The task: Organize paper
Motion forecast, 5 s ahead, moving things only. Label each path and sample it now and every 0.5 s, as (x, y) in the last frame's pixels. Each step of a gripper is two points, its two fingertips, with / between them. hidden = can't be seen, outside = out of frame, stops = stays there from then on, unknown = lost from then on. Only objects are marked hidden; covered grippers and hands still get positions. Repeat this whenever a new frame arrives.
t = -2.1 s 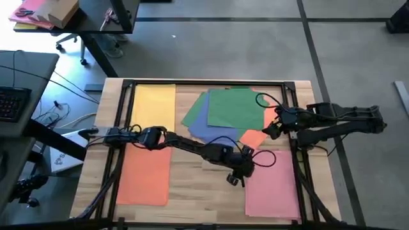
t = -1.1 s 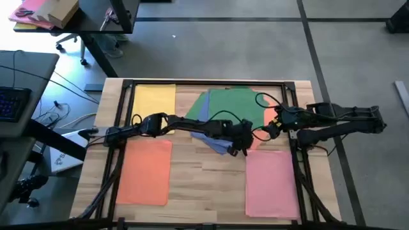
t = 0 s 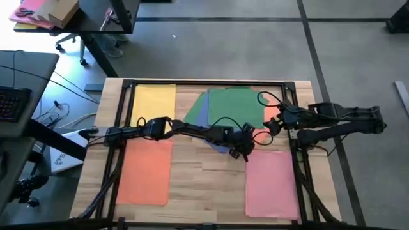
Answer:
left gripper: (247, 162)/(246, 146) (251, 153)/(247, 132) (250, 153)/(248, 133) (250, 153)/(248, 134) (248, 156)/(247, 137) (247, 158)/(247, 139) (247, 159)/(248, 140) (249, 158)/(250, 137) (250, 156)/(250, 144) (250, 155)/(249, 150) (254, 151)/(252, 148)
right gripper: (262, 123)/(265, 125) (262, 123)/(265, 125) (262, 123)/(265, 125) (262, 123)/(265, 125) (263, 122)/(265, 125) (263, 122)/(265, 125) (263, 122)/(265, 125) (263, 122)/(265, 125) (263, 122)/(265, 125) (263, 122)/(265, 125) (267, 116)/(270, 118)

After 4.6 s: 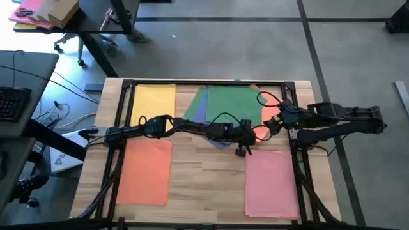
orange paper sheet: (253, 114) (251, 115) (230, 125) (184, 138) (163, 151) (156, 148) (163, 146) (152, 162) (144, 167) (148, 162) (148, 164)
left gripper: (251, 155)/(249, 151) (255, 149)/(253, 148) (224, 126)/(221, 127) (183, 131)/(180, 131) (183, 133)/(181, 133) (185, 127)/(183, 127) (189, 126)/(187, 126) (183, 138)/(181, 137) (180, 146)/(178, 146) (186, 144)/(184, 143) (186, 142)/(184, 142)
right gripper: (263, 122)/(265, 125) (268, 114)/(271, 117) (285, 93)/(287, 96) stops

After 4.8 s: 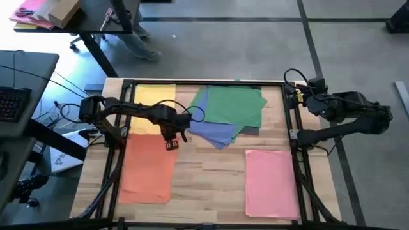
orange paper sheet: (148, 164) (148, 165) (148, 168) (145, 171) stops
left gripper: (187, 142)/(185, 141) (186, 143)/(184, 142) (184, 146)/(182, 145) (179, 151)/(176, 151) (179, 152)/(177, 151) (179, 152)/(177, 151) (178, 152)/(176, 151) (178, 153)/(175, 151) (179, 148)/(168, 147) (196, 139)/(186, 138) (206, 137)/(199, 137)
right gripper: (284, 95)/(286, 98) (284, 95)/(286, 98) (284, 95)/(286, 98) (284, 95)/(286, 98) (283, 95)/(285, 98) (283, 95)/(285, 98) (283, 95)/(285, 98) (283, 95)/(285, 98) (279, 95)/(282, 100) (252, 114)/(257, 119) (246, 124)/(250, 125)

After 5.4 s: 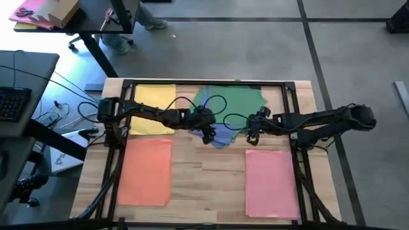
green paper sheet: (234, 106) (232, 106) (230, 107) (229, 106) (228, 103) (227, 100) (238, 99) (258, 99) (269, 101) (269, 104) (268, 108)
left gripper: (215, 135)/(210, 136) (215, 137)/(210, 137) (216, 138)/(211, 139) (216, 140)/(212, 140) (217, 143)/(213, 143) (217, 146)/(214, 145) (217, 146)/(214, 145) (218, 144)/(215, 144) stops
right gripper: (240, 132)/(245, 130) (239, 132)/(244, 125) (238, 131)/(244, 120) (237, 128)/(242, 117) (236, 122)/(240, 115) (234, 117)/(237, 114) (242, 111)/(245, 110) (257, 105)/(260, 106) (267, 102)/(269, 104) (268, 104)/(270, 106) (269, 106)/(270, 108)

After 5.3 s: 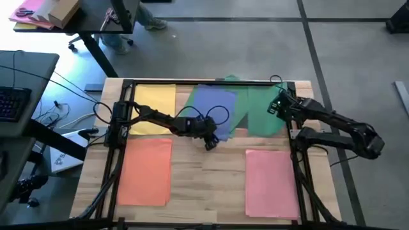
right gripper: (269, 107)/(271, 109) (267, 110)/(269, 112) (266, 108)/(268, 109) (266, 108)/(268, 110) (265, 108)/(267, 112) (254, 114)/(257, 119) (252, 114)/(254, 119) (251, 114)/(254, 118) (251, 115)/(253, 119) (246, 117)/(249, 121) (237, 131)/(242, 124)

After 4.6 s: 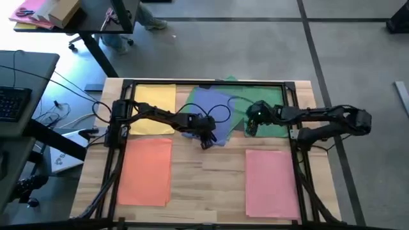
blue paper sheet: (210, 115) (209, 115) (205, 116) (204, 116) (203, 116) (204, 116) (204, 115) (204, 115) (204, 115) (203, 115) (201, 114)
left gripper: (216, 141)/(213, 141) (216, 142)/(213, 142) (211, 139)/(207, 139) (207, 138)/(204, 138) stops
right gripper: (245, 117)/(249, 121) (235, 135)/(240, 125) (227, 136)/(232, 125) (224, 136)/(229, 124) (224, 135)/(230, 123) (223, 134)/(230, 123) (225, 132)/(231, 121) (225, 130)/(230, 120) (225, 127)/(230, 118) (224, 122)/(228, 116) (221, 113)/(224, 112)

